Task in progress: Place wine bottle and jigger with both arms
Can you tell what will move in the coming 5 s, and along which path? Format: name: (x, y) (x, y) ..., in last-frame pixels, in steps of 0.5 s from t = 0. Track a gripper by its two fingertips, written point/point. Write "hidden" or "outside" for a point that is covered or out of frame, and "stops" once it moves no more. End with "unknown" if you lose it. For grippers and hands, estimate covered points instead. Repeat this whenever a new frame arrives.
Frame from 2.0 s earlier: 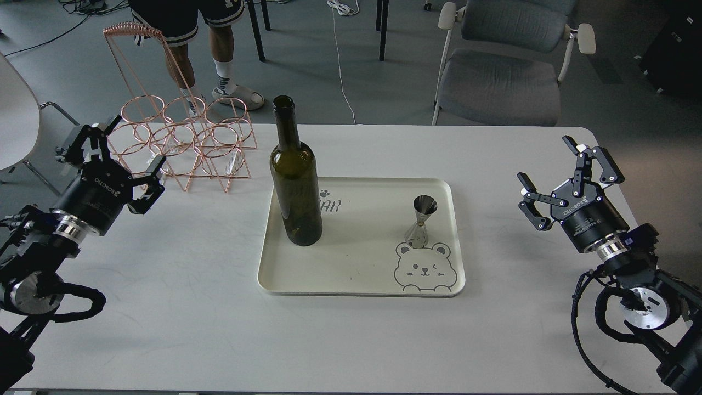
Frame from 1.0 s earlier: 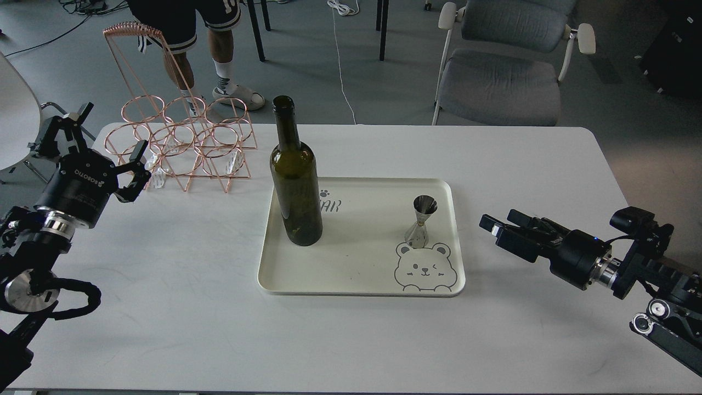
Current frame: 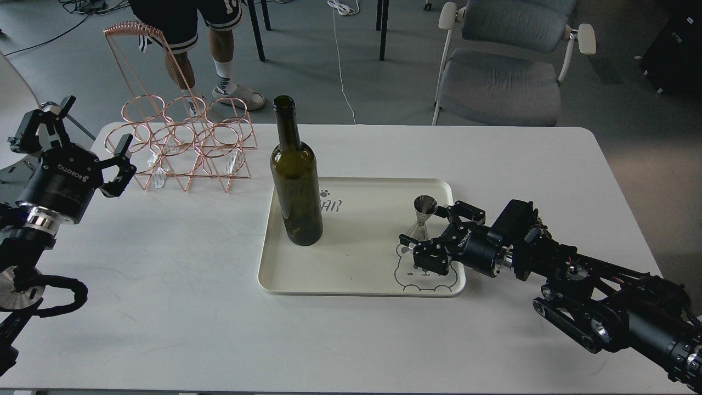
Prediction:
steel jigger: (421, 222) (421, 222) (427, 212) (507, 173) (548, 197) (558, 212) (560, 219) stops
robot's right gripper: (401, 238)/(424, 212) (403, 221)/(411, 213) (409, 208)/(415, 201) (491, 156)/(499, 151) (537, 192)/(545, 188) (543, 204)/(553, 200) (543, 210)/(557, 205) (536, 218)/(571, 206) (557, 240)/(593, 222) (606, 191)/(637, 191) (578, 56)/(557, 97)

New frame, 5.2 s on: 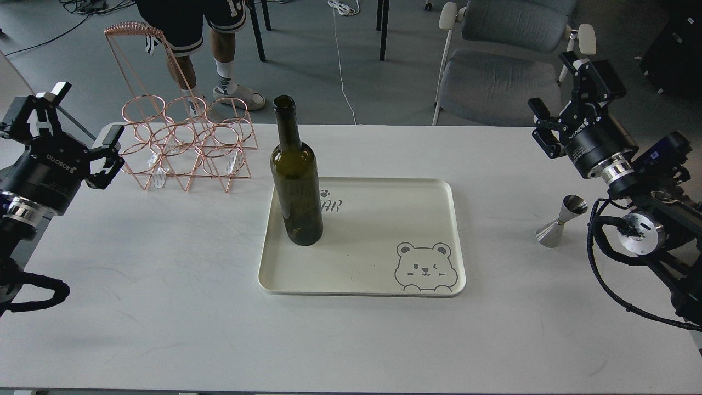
dark green wine bottle: (296, 182) (296, 182) (296, 182) (296, 182) (296, 182) (299, 181) (267, 115) (221, 50) (195, 59) (192, 69) (192, 77)
robot's left gripper: (71, 88)/(122, 126) (200, 106)/(186, 115) (256, 141)/(224, 110) (306, 148)/(276, 113) (323, 138)/(304, 117) (317, 129)/(314, 126) (309, 9)/(305, 6) outside outside outside outside
robot's right gripper: (565, 54)/(534, 96) (528, 77)/(496, 118) (533, 85)/(501, 124) (535, 85)/(502, 124) (535, 85)/(502, 124) (533, 87)/(501, 126) stops

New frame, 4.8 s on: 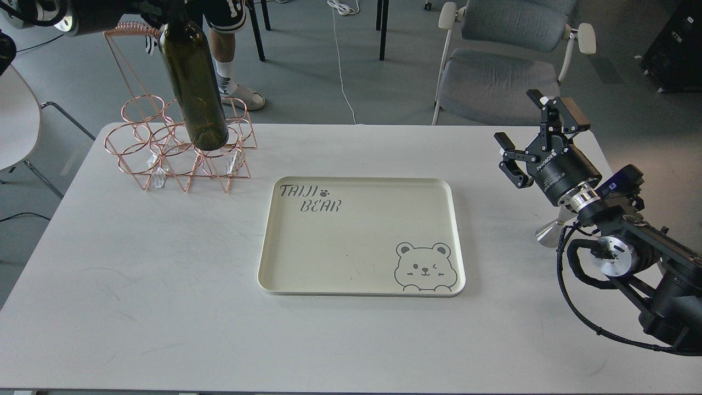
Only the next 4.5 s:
dark green wine bottle: (192, 72) (194, 82) (197, 90) (200, 102) (203, 112) (207, 120) stops
robot's left gripper: outside (198, 3)/(192, 1) (198, 19)/(192, 16) (202, 45)/(195, 42) (202, 53)/(193, 49) (209, 63)/(198, 59) (215, 68)/(191, 60) (215, 65)/(185, 54) outside outside

